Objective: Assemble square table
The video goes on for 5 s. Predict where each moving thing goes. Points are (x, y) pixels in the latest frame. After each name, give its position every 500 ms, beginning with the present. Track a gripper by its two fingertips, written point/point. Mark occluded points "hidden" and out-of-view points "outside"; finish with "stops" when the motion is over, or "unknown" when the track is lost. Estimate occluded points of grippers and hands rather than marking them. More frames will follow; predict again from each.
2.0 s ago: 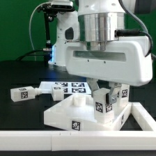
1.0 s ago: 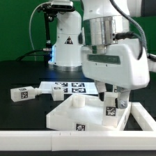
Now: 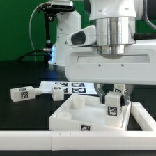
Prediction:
white square tabletop: (94, 115) (95, 115) (95, 115) (95, 115) (95, 115) (95, 115) (94, 115) (90, 112) stops
white table leg: (114, 109) (117, 109) (117, 109) (118, 109) (118, 109) (118, 109) (115, 107) (98, 108) (94, 109) (91, 109) (91, 109)
white table leg: (121, 92) (121, 92) (121, 92) (121, 92) (121, 92) (121, 92) (121, 92) (123, 95) (124, 96) stops
gripper: (106, 104)/(123, 105) (113, 102)/(120, 106) (116, 102)/(119, 106) (110, 101)/(134, 106) (102, 104)/(134, 104) (107, 105)/(127, 104) (110, 102)/(123, 104) (97, 101)/(103, 106) (90, 102)/(95, 106) (89, 89)/(101, 97) (89, 88)/(102, 96)

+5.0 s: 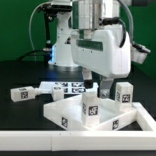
white square tabletop: (90, 113) (90, 113) (90, 113) (90, 113) (90, 113) (90, 113) (90, 113) (90, 113) (90, 113) (89, 111) (101, 110)
white table leg: (91, 109) (91, 109) (91, 109) (91, 109) (91, 109) (91, 109) (91, 109) (91, 109) (91, 109) (105, 105) (131, 97)
white table leg: (124, 97) (124, 97) (124, 97) (124, 97) (124, 97) (124, 97) (124, 97) (124, 97) (124, 97) (120, 92) (119, 85)
gripper: (89, 88)/(102, 96) (78, 82)/(95, 87) (75, 82)/(93, 85) (66, 87)/(80, 90) (62, 90)/(80, 94) (59, 92)/(78, 96) (59, 101)/(76, 107) (66, 104)/(73, 106) (69, 105)/(70, 105) (61, 105)/(63, 105) (66, 107)/(68, 107)

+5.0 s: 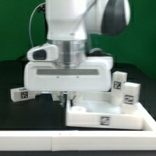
white square tabletop: (101, 110) (102, 110) (85, 104) (69, 101) (90, 105) (100, 109) (103, 114) (106, 114) (108, 114) (108, 115) (105, 115)
white table leg: (131, 97) (133, 98) (118, 88) (94, 81) hidden hidden hidden hidden hidden hidden hidden
white table leg: (119, 85) (114, 86) hidden (44, 78) (66, 81) (76, 84) (78, 88) (80, 87) (80, 87) (80, 89) (80, 89)
gripper: (66, 107)/(68, 107) (66, 110)/(68, 110) (61, 109)/(63, 109) (71, 110)/(71, 109) (80, 111)/(80, 110) (101, 117)/(100, 116) (103, 127)/(103, 127) (109, 127)/(109, 126) (111, 126)/(111, 125) (109, 127)/(109, 126) (106, 127)/(105, 126)

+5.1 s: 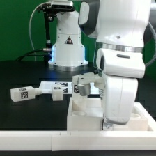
white square tabletop: (105, 115) (106, 115) (107, 115) (108, 116) (107, 118) stops
white table leg: (79, 89) (80, 88) (80, 88) (80, 89) (79, 92) stops
gripper: (107, 128)/(107, 127) (109, 127)/(109, 126) (109, 125)/(109, 124) (110, 127)/(110, 126) (109, 129)/(108, 124) (104, 111)/(110, 102) (91, 104)/(108, 98) (73, 92)/(102, 91) (53, 78)/(81, 78) (52, 76)/(80, 76) (38, 68)/(65, 67)

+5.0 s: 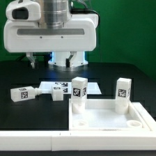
gripper: (38, 68)/(65, 67) (33, 72)/(58, 69) (33, 76)/(56, 73) (36, 78)/(58, 77) (48, 77)/(69, 77) (44, 86)/(66, 85) (48, 93)/(70, 92) (54, 93)/(64, 93) (55, 92)/(64, 93) (48, 91)/(56, 93) (40, 85)/(57, 87)

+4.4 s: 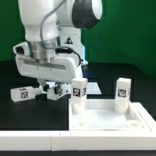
gripper: (48, 91)/(56, 93) (42, 87)/(59, 90) (41, 79)/(58, 81) (41, 81)/(58, 83) (46, 85)/(66, 83) (45, 85)/(65, 84) (49, 87)/(67, 87) (50, 88)/(68, 89) (51, 86)/(68, 90) (52, 87)/(67, 89) (56, 87)/(63, 89)

